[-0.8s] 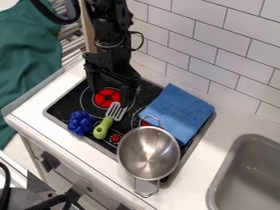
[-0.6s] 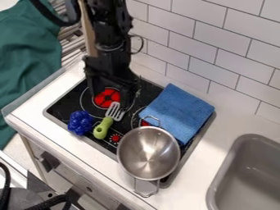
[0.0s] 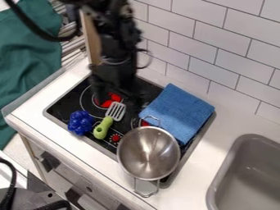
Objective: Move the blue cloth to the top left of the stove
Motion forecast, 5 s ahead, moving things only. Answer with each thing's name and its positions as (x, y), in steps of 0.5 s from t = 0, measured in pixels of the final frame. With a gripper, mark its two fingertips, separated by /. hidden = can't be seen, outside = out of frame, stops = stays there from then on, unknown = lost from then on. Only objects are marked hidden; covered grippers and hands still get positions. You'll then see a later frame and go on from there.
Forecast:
blue cloth: (177, 113) (177, 113) (177, 113) (178, 112) (177, 107) (172, 98) (145, 74) (124, 70) (121, 73) (118, 75) (116, 77)
black robot gripper: (101, 102)/(136, 113) (140, 99)/(173, 114) (154, 106)/(184, 119) (160, 110)/(188, 122) (161, 105)/(188, 117) (155, 95)/(181, 105) (127, 70)/(151, 78) (107, 64)/(131, 72) (104, 58)/(129, 66) (101, 52)/(127, 60) (99, 49)/(126, 57)

